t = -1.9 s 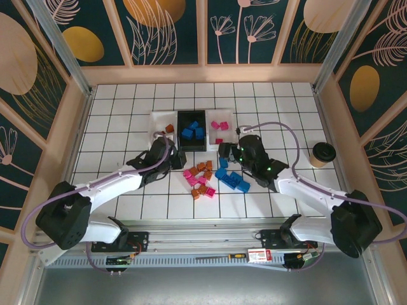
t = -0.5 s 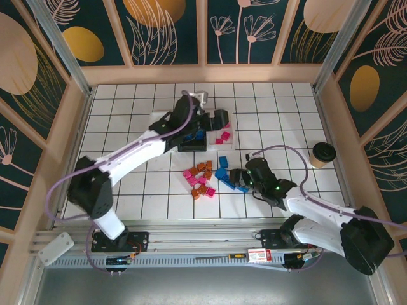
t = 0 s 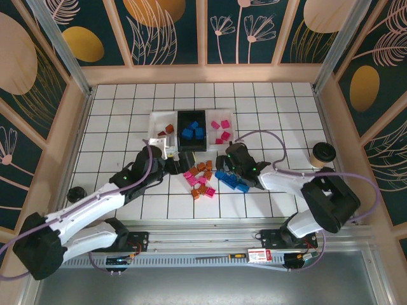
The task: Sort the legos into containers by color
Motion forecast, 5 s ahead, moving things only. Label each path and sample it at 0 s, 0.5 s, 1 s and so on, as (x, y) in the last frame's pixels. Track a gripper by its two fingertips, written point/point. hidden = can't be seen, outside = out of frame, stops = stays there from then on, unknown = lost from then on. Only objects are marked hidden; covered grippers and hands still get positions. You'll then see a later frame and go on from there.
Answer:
blue lego brick: (225, 163) hidden hidden hidden (189, 136) (191, 139) stops
orange lego brick: (195, 194) (195, 194) (195, 194) (195, 194) (195, 194) (195, 194) (195, 194) hidden hidden hidden (170, 133)
robot's left gripper: (174, 157)/(192, 155) (165, 164)/(183, 161) (162, 165)/(180, 162) (159, 171)/(178, 169) (157, 175)/(176, 172) (169, 184)/(185, 184) (187, 193)/(201, 196) (189, 191)/(199, 193) (189, 185)/(195, 186) (157, 144)/(162, 143) (158, 122)/(167, 119)
robot's right gripper: (220, 161)/(233, 161) (220, 161)/(231, 161) (238, 165)/(244, 165) (215, 137)/(220, 136) (186, 125)/(193, 124) (194, 132)/(207, 130) (212, 143)/(225, 143) (216, 144)/(229, 144) (217, 145)/(230, 145) (220, 147)/(233, 147) (219, 160)/(231, 159)

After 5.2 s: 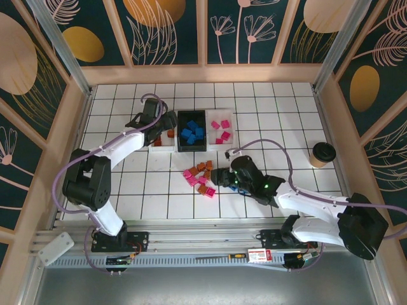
pink lego brick: (210, 192) hidden hidden hidden (213, 139) (214, 132) (216, 126) (217, 122) stops
robot's left gripper: (158, 122)/(172, 117) (153, 137)/(170, 131) (149, 147)/(167, 140) (150, 150)/(168, 144) (150, 157)/(167, 152) (158, 167)/(175, 163) (179, 172)/(192, 171) (178, 171)/(188, 171) (163, 172)/(180, 172) (167, 178)/(179, 179) (174, 172)/(181, 173)
robot's right gripper: (213, 172)/(225, 169) (208, 196)/(221, 189) (207, 196)/(218, 188) (204, 196)/(209, 192) (210, 141)/(215, 140) (210, 127)/(223, 128) (213, 136)/(226, 137) (218, 139)/(231, 139) (219, 137)/(232, 138) (220, 139)/(233, 140) (226, 141)/(239, 143)

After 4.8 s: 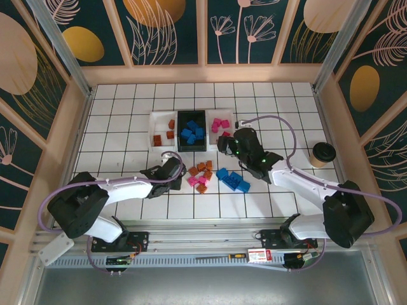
blue lego brick: (222, 173) (222, 173) (222, 173) hidden hidden hidden (194, 133) (187, 129) stops
robot's left gripper: (169, 177)/(177, 177) (198, 141)/(205, 142) (212, 122)/(223, 123) (201, 116)/(220, 117) (161, 152)/(183, 150) (154, 161)/(176, 159) (152, 172)/(173, 169) stops
robot's right gripper: (222, 139)/(235, 140) (232, 149)/(245, 150) (232, 165)/(244, 165) (217, 172)/(231, 168) (216, 175)/(227, 169) (214, 166)/(222, 163) (187, 127)/(195, 125) (182, 123)/(194, 121) (190, 165)/(203, 158) (200, 194)/(213, 187) (201, 190)/(209, 185)

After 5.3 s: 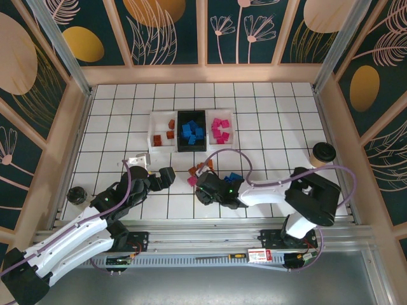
orange lego brick: hidden (187, 164) (172, 135) hidden hidden (163, 133) stops
pink lego brick: (192, 181) (192, 181) (192, 181) (192, 181) hidden hidden hidden hidden hidden (223, 134) (223, 134)
robot's left gripper: (151, 173)/(171, 169) (150, 173)/(170, 169) (145, 173)/(165, 169) (146, 175)/(166, 171) (159, 176)/(177, 175) (186, 176)/(199, 179) (186, 178)/(195, 181) (193, 166)/(200, 168) (216, 128)/(224, 129) (218, 123)/(234, 124) (198, 138)/(218, 140)
robot's right gripper: (200, 192)/(206, 188) (188, 174)/(193, 171) (164, 130)/(169, 128) (154, 127)/(165, 124) (180, 134)/(193, 131) (216, 154)/(228, 152) (223, 153)/(236, 152) (226, 155)/(239, 154) (230, 158)/(243, 159) (233, 164)/(246, 165) (232, 175)/(247, 176)

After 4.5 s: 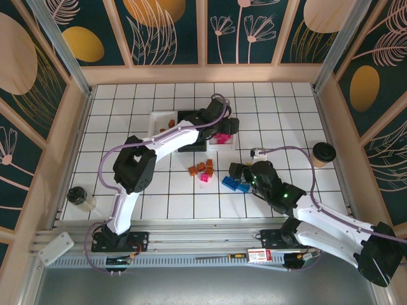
blue lego brick: (236, 178) hidden hidden hidden hidden hidden hidden hidden (184, 123) stops
robot's left gripper: (218, 123)/(234, 124) (198, 139)/(217, 141) (181, 158)/(201, 159) (179, 160)/(199, 160) (172, 160)/(192, 160) (156, 165)/(177, 162) (155, 168)/(175, 165) (157, 169)/(177, 166) (159, 172)/(180, 169) stops
robot's right gripper: (233, 164)/(246, 165) (232, 175)/(247, 176) (231, 174)/(245, 175) (237, 170)/(251, 173) (239, 171)/(243, 171) (186, 133)/(190, 133) (190, 119)/(200, 119) (205, 135)/(218, 134) (235, 179)/(249, 180) (235, 188)/(248, 188) (239, 188)/(245, 188)

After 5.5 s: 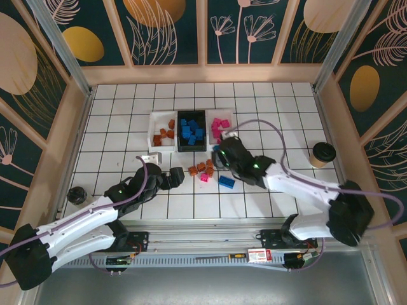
blue lego brick: (218, 150) (193, 126) (193, 127) (193, 127) (193, 127) (193, 127) hidden hidden (193, 127) stops
long blue lego brick: (226, 182) (226, 182) (226, 182) (226, 182) (226, 182) hidden (189, 127) hidden (187, 123) stops
robot's left gripper: (160, 173)/(180, 170) (159, 173)/(179, 170) (158, 173)/(178, 170) (158, 174)/(178, 172) (158, 174)/(178, 171) (159, 175)/(180, 172) (159, 174)/(179, 171) (157, 175)/(177, 172) (161, 174)/(181, 172) (178, 170)/(192, 171) (184, 169)/(198, 171)
robot's right gripper: (216, 155)/(222, 154) (191, 129)/(199, 128) (199, 135)/(212, 134) (220, 171)/(235, 169) (216, 186)/(227, 183) (220, 184)/(225, 183) (193, 141)/(199, 139) (183, 122)/(191, 121) (192, 128)/(206, 126) (213, 146)/(227, 145) (217, 146)/(230, 146)

